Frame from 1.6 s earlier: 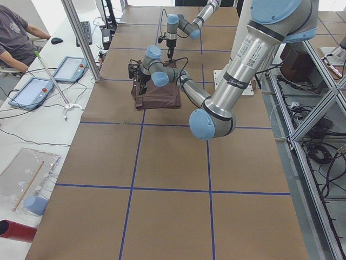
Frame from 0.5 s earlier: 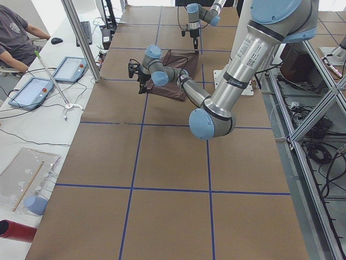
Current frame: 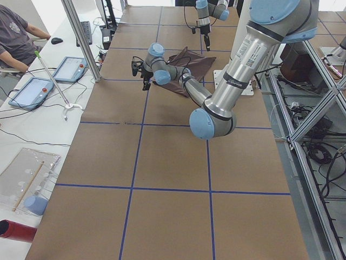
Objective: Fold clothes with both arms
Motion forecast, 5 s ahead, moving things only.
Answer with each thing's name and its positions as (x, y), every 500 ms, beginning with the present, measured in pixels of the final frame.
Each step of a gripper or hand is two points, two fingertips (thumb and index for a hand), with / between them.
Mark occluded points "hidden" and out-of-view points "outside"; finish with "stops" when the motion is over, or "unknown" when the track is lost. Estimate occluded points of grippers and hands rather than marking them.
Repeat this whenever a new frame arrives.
brown cloth: (183, 73) (183, 73) (183, 73) (183, 73) (183, 73) (183, 73) (183, 73) (178, 75) (170, 80) (161, 84) (159, 83)
robot's left gripper: (143, 90)/(142, 79) (168, 92)/(163, 82) (181, 94)/(175, 85) (190, 97)/(184, 89) (192, 98)/(185, 91) (190, 98)/(186, 93) (188, 95)/(188, 95) (180, 96)/(180, 96) (152, 98)/(152, 98) (130, 91)/(130, 91) (125, 90)/(125, 89)
robot's right gripper: (210, 52)/(209, 50) (189, 43)/(189, 41) (184, 41)/(185, 40) stops

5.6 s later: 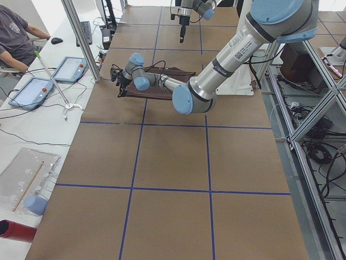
robot's left gripper: (119, 97)/(117, 87) (127, 94)/(126, 84) (142, 84)/(141, 73) (145, 85)/(145, 74) stops
robot's right gripper: (181, 44)/(182, 42) (178, 53)/(179, 48) (179, 65)/(180, 59) (186, 71)/(185, 64) (188, 73)/(187, 66) (188, 77)/(188, 69) (189, 76)/(189, 68) (188, 75)/(188, 66) (187, 72)/(188, 64) (188, 68)/(188, 59) (183, 65)/(184, 57)

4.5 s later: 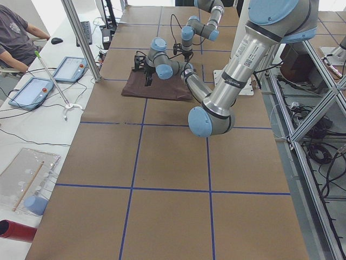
hand on the left: (28, 68)/(28, 73) (28, 68)/(28, 73) (28, 68)/(28, 73) (28, 68)/(28, 73) (28, 68)/(28, 73) (28, 68)/(28, 73) (28, 68)/(28, 73) (32, 62)/(32, 65) (37, 53)/(39, 54) (43, 44)/(46, 43) (44, 42)/(47, 41)
hand on the right: (48, 38)/(50, 38) (48, 38)/(50, 38) (48, 38)/(50, 38) (39, 32)/(41, 32) (23, 21)/(23, 18) (7, 9)/(5, 5) (3, 6)/(1, 2) (13, 14)/(12, 11) (27, 25)/(27, 24) (40, 37)/(43, 36) (45, 41)/(48, 41)
robot's left gripper: (146, 86)/(145, 74) (146, 85)/(145, 74) (146, 86)/(146, 74) (146, 86)/(145, 75) (145, 86)/(145, 75) (146, 86)/(145, 74) (146, 86)/(146, 75) (158, 93)/(156, 81) (181, 99)/(177, 89) (188, 101)/(183, 92) (188, 99)/(186, 95)
robot's right gripper: (187, 68)/(188, 59) (183, 65)/(183, 57) (169, 67)/(171, 59) (163, 70)/(165, 62) (164, 71)/(166, 63) (161, 67)/(163, 58) (159, 63)/(161, 56) (162, 57)/(164, 50) (166, 52)/(169, 47) stops

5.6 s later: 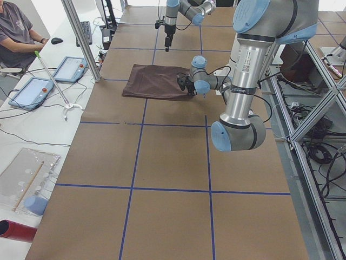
hand on the left: (43, 44)/(46, 43) (43, 44)/(46, 43) (45, 40)/(49, 38) (45, 40)/(49, 39) (44, 42)/(47, 41) (43, 44)/(46, 43) (43, 44)/(46, 44) (43, 45)/(45, 45) (42, 46)/(44, 47) (40, 51)/(41, 52) (36, 56)/(38, 59)
robot's right gripper: (168, 52)/(170, 47) (177, 58)/(182, 54) (189, 69)/(195, 63) (191, 73)/(196, 67) (190, 75)/(196, 68) (190, 76)/(195, 70) (190, 76)/(195, 71) (190, 76)/(195, 72) (191, 76)/(194, 72) (192, 75)/(193, 74) (190, 75)/(194, 70)

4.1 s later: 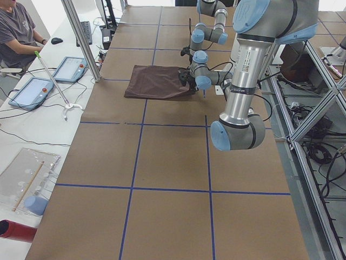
brown cloth: (161, 82) (161, 82) (161, 82) (161, 82) (161, 82) (161, 82) (161, 82) (162, 82) (164, 82) (168, 81) (172, 80)
hand on the left: (42, 47)/(44, 47) (39, 52)/(40, 54) (36, 57)/(37, 60) stops
robot's left gripper: (190, 91)/(190, 91) (190, 90)/(190, 90) (190, 90)/(190, 90) (190, 90)/(190, 90) (190, 90)/(190, 90) (190, 90)/(190, 90) (189, 90)/(189, 90) (189, 90)/(189, 90) (189, 90)/(189, 90) (190, 86)/(190, 86) (200, 79)/(200, 79)
robot's right gripper: (191, 76)/(194, 73) (192, 75)/(193, 74) (190, 75)/(195, 70) (190, 76)/(196, 69) (190, 76)/(196, 70) (191, 76)/(196, 71) (191, 76)/(195, 72) (191, 75)/(193, 74) (191, 75)/(191, 74) (192, 72)/(193, 71) (201, 68)/(201, 67)

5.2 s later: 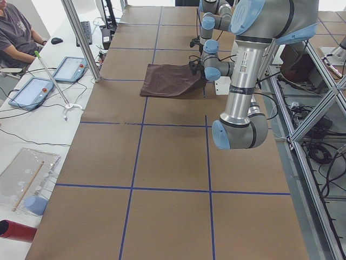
brown cloth: (174, 80) (169, 80) (164, 81) (158, 81) stops
robot's left gripper: (203, 78)/(203, 77) (190, 74)/(190, 74) (168, 78)/(168, 77) (144, 88)/(142, 83) (131, 95)/(130, 83) (129, 101)/(129, 89) (124, 111)/(126, 99) (124, 114)/(126, 101) (125, 113)/(127, 100) (125, 112)/(127, 99) (120, 119)/(124, 106)
robot's right gripper: (201, 68)/(202, 67) (186, 62)/(186, 62) (167, 65)/(168, 64) (146, 66)/(148, 65) (136, 58)/(140, 54) (139, 59)/(144, 53) (144, 71)/(147, 62) (145, 72)/(145, 62) (146, 72)/(145, 62) (137, 60)/(136, 50) (132, 38)/(131, 30)

